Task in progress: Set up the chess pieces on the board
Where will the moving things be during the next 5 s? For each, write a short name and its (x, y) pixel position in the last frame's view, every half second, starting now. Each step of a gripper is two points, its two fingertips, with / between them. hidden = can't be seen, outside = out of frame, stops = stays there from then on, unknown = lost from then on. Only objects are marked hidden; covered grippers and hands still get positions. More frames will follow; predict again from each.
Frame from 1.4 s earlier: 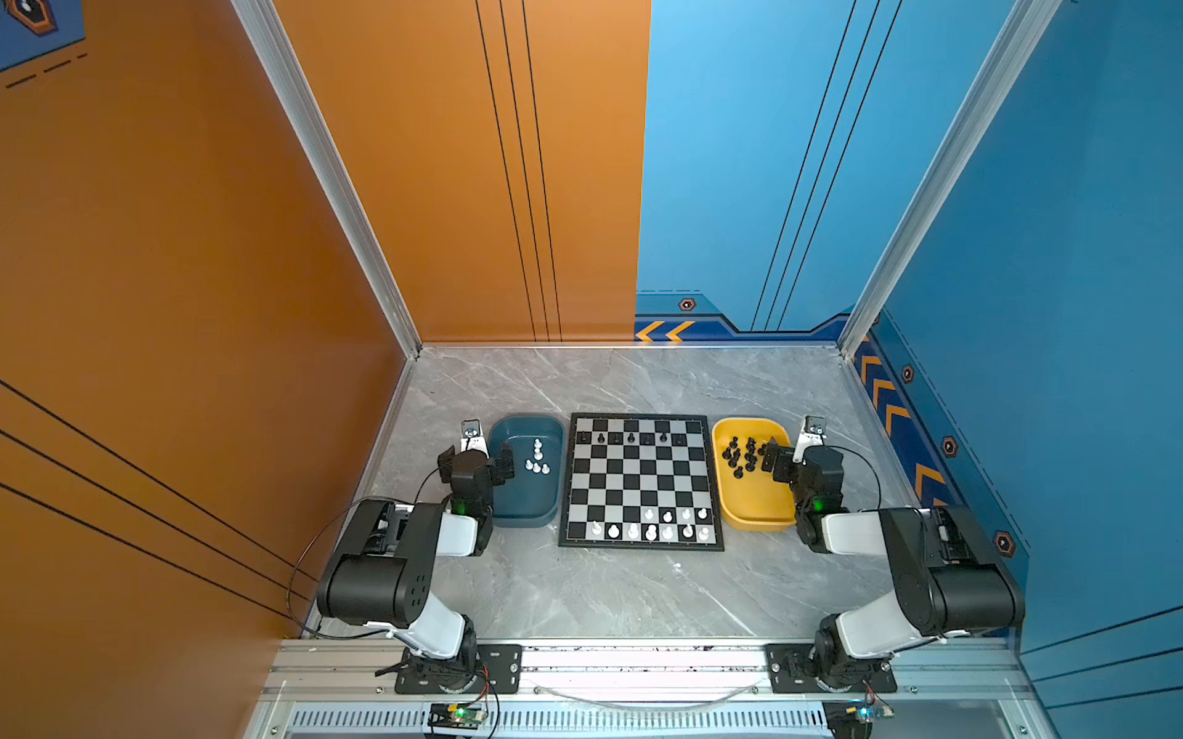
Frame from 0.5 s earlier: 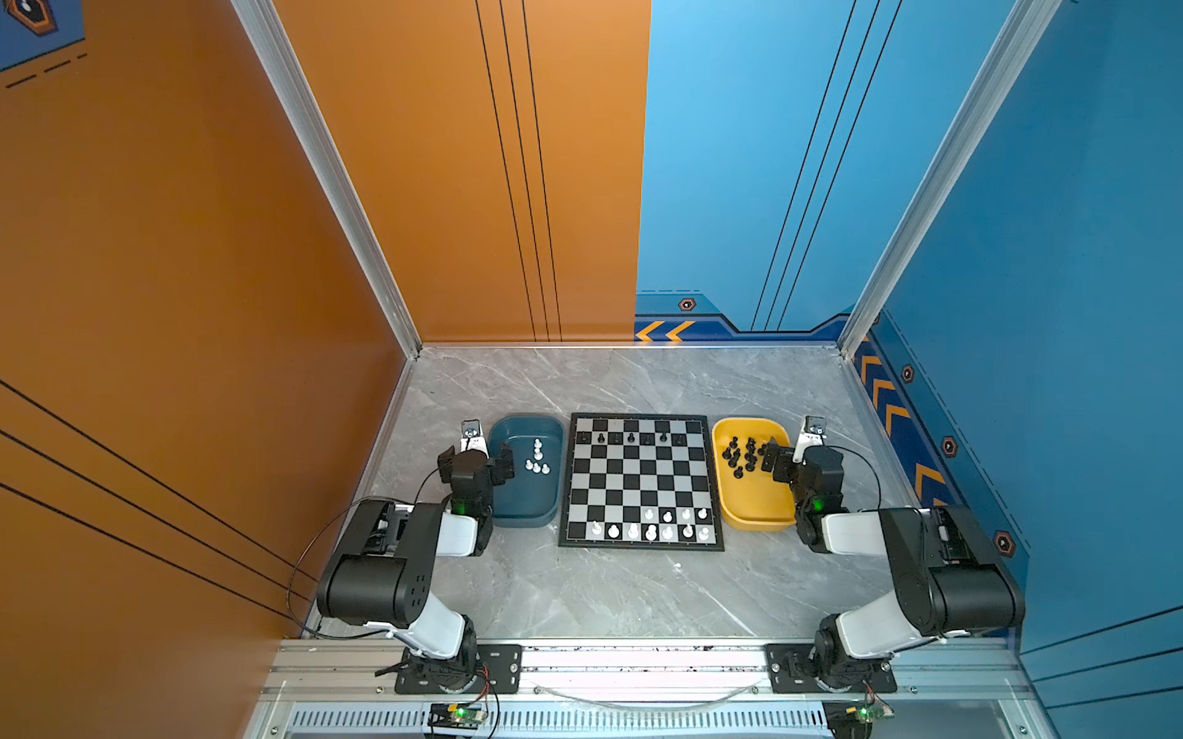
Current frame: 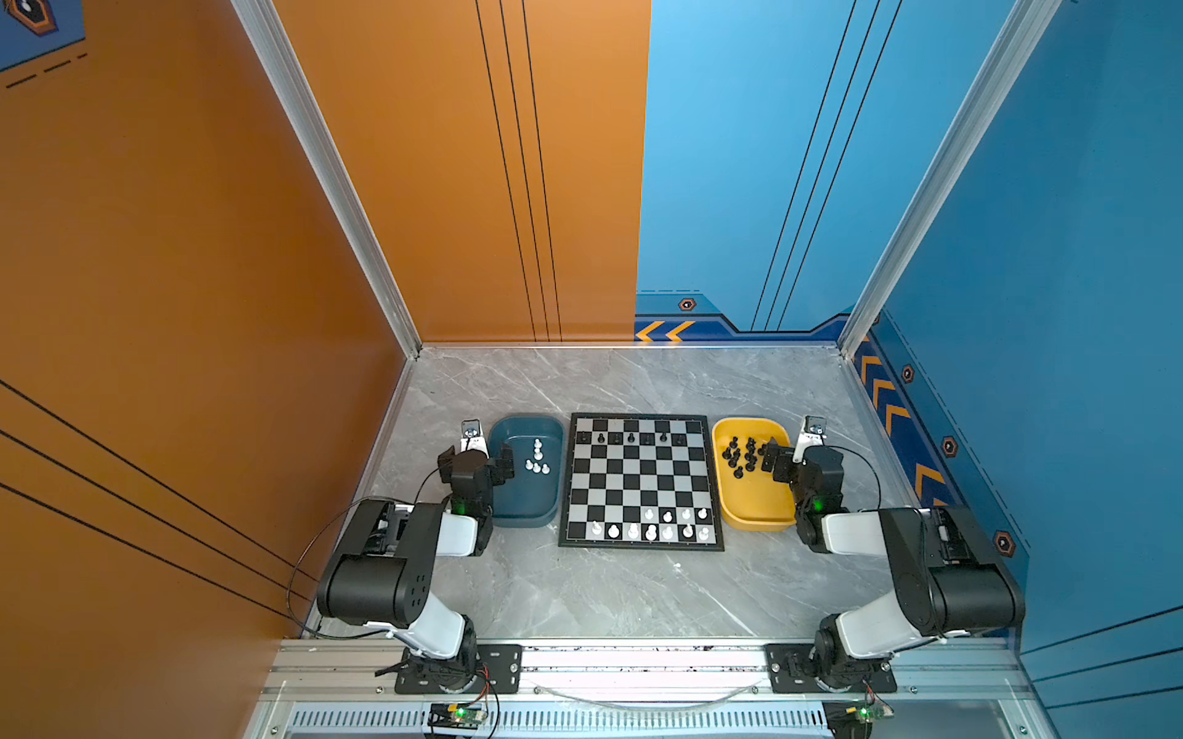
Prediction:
robot's left gripper: (455, 449)/(499, 443) (449, 414)/(492, 410) (515, 397)/(553, 405) (539, 402)/(573, 413) (550, 398)/(583, 409) (558, 395)/(590, 406) (560, 395)/(593, 407) (565, 392)/(596, 404) stops
robot's right gripper: (773, 440)/(818, 447) (792, 404)/(839, 412) (788, 401)/(828, 409) (749, 420)/(768, 422) (745, 425)/(760, 426) (749, 429)/(764, 430) (743, 434)/(755, 435) (735, 432)/(744, 433) stops

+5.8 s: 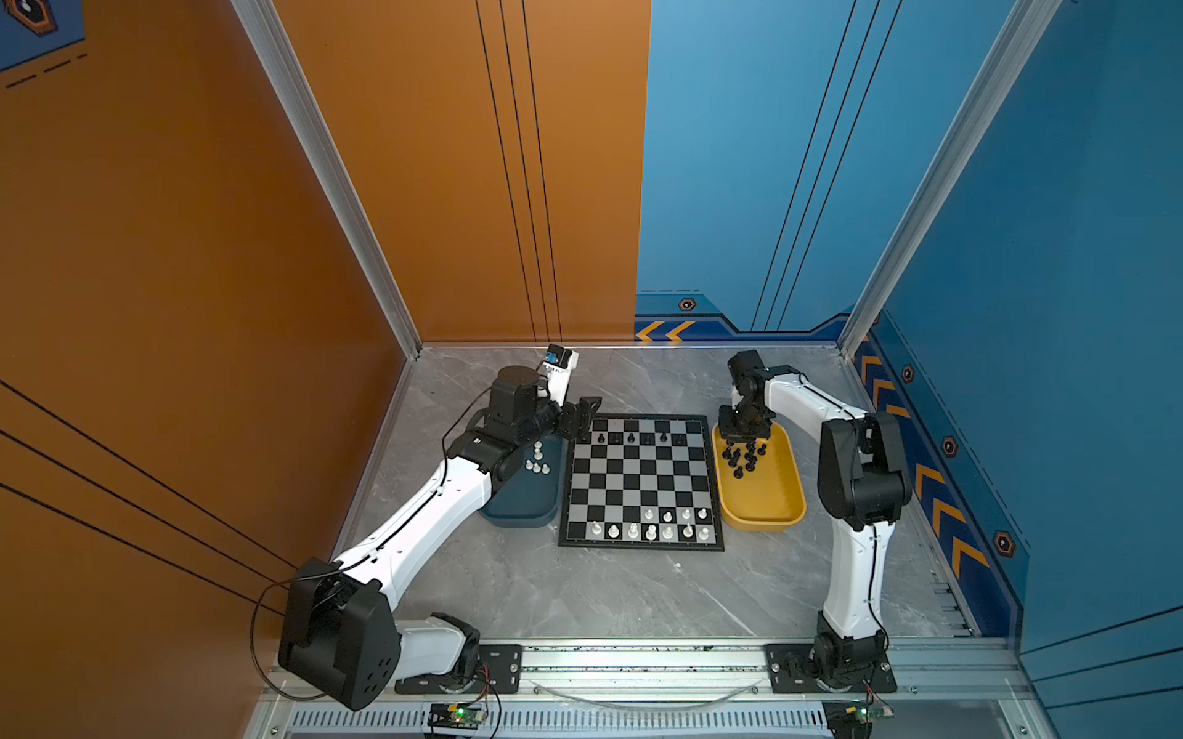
robot's left gripper: (570, 389)/(601, 401) (570, 388)/(600, 401) (556, 394)/(587, 408) (535, 402)/(568, 413) stops
robot's right gripper: (730, 440)/(733, 440) (735, 426)/(738, 426) (684, 393)/(688, 393) (622, 408)/(625, 407) (600, 412)/(603, 412) (582, 423)/(585, 423) stops

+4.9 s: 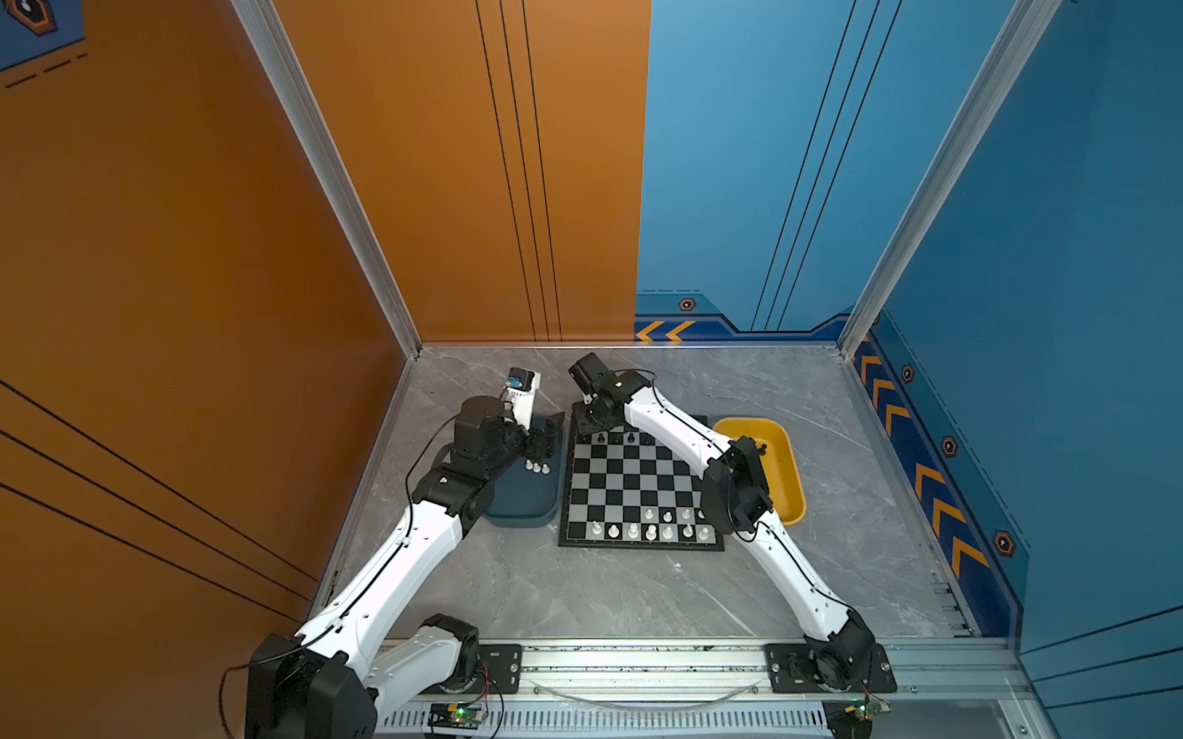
robot's left gripper: (530, 405)/(563, 416) (530, 405)/(563, 416) (530, 405)/(563, 416) (530, 407)/(563, 418) (529, 407)/(563, 418) (529, 407)/(563, 418) (530, 407)/(563, 418) (531, 398)/(564, 407) (550, 386)/(581, 393) stops
robot's right gripper: (584, 424)/(591, 423) (583, 424)/(590, 423) (583, 424)/(587, 423) (583, 422)/(586, 422) (583, 421)/(588, 420) (577, 422)/(591, 420) (584, 410)/(603, 408) (678, 380)/(699, 381) (755, 426)/(769, 429) (744, 443)/(753, 444) (735, 451)/(742, 452)

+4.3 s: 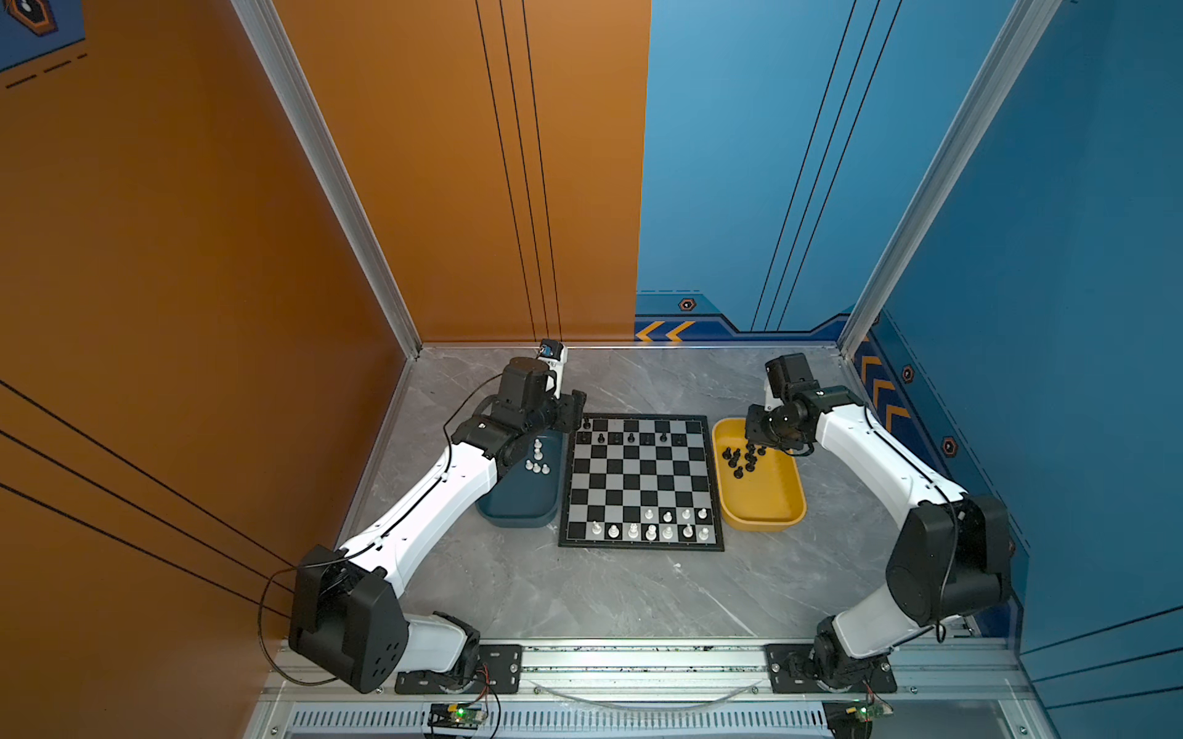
robot's right gripper: (749, 434)/(761, 437) (737, 448)/(743, 449) (735, 454)/(742, 455) (748, 434)/(757, 436) (750, 441)/(761, 443) (753, 440)/(765, 442) (748, 437)/(760, 439) stops

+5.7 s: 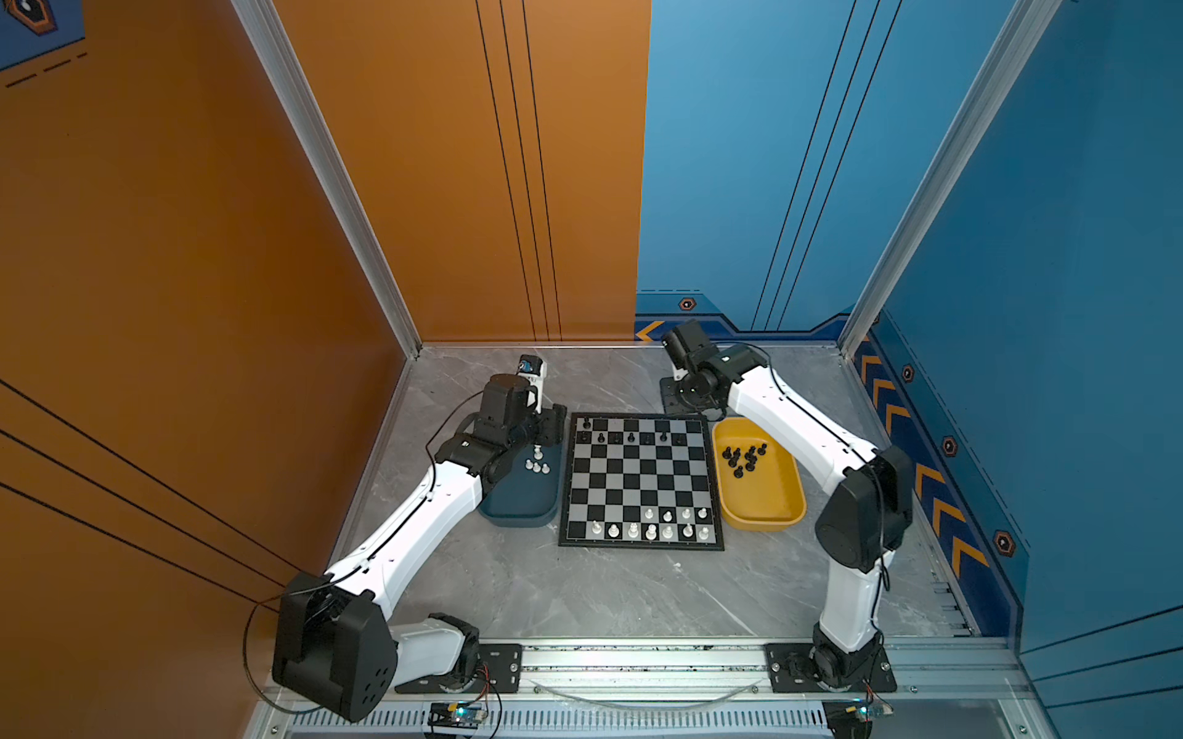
robot's right gripper: (676, 402)/(678, 401) (612, 414)/(614, 414) (600, 423)/(602, 422) (597, 417)/(599, 416) (599, 418)/(601, 418) (597, 419)/(603, 418) (594, 420)/(608, 418) (599, 389)/(617, 388) (705, 378)/(717, 379) (737, 435)/(750, 437) (728, 450)/(740, 452)

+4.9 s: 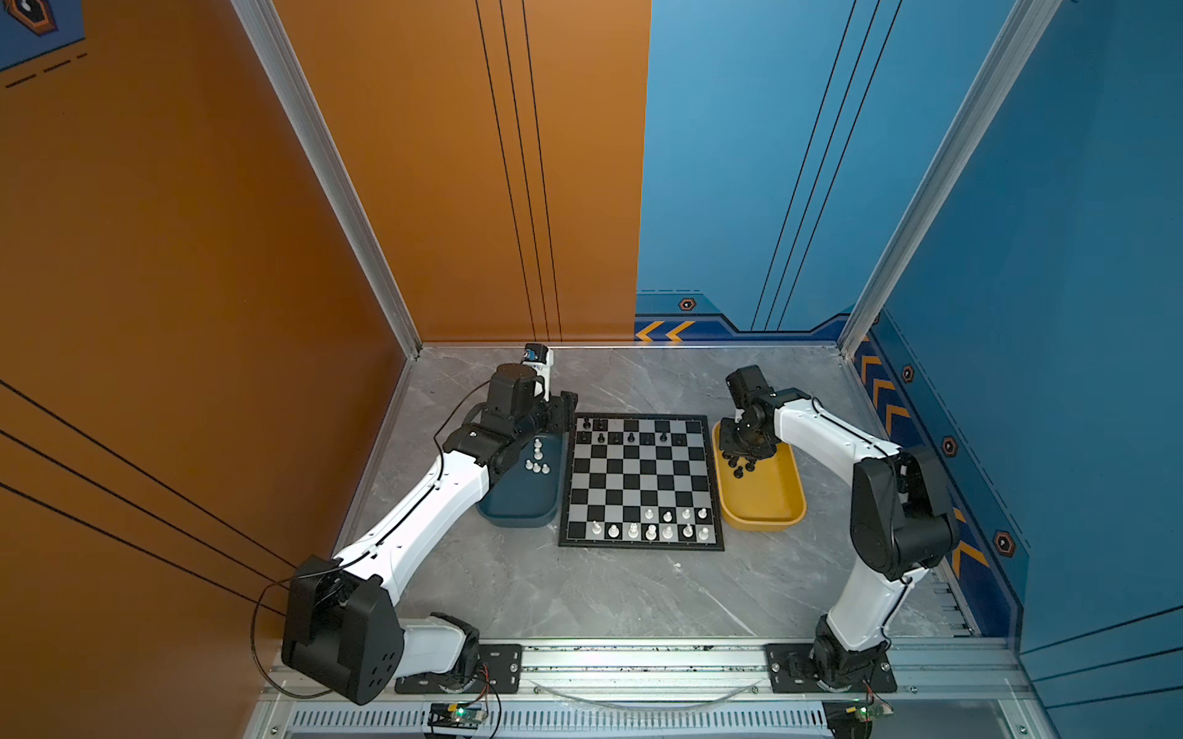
robot's left gripper: (547, 395)/(577, 398) (548, 394)/(577, 397) (547, 396)/(576, 400) (547, 397)/(576, 400) (546, 397)/(576, 401) (542, 404)/(572, 407) (530, 408)/(560, 410) (517, 410)/(548, 411) stops
robot's right gripper: (729, 449)/(740, 451) (724, 448)/(735, 450) (725, 449)/(733, 450) (726, 448)/(729, 449) (731, 443)/(734, 444) (725, 426)/(728, 425) (656, 404)/(659, 404) (623, 408)/(625, 408) (618, 421)/(621, 420) stops

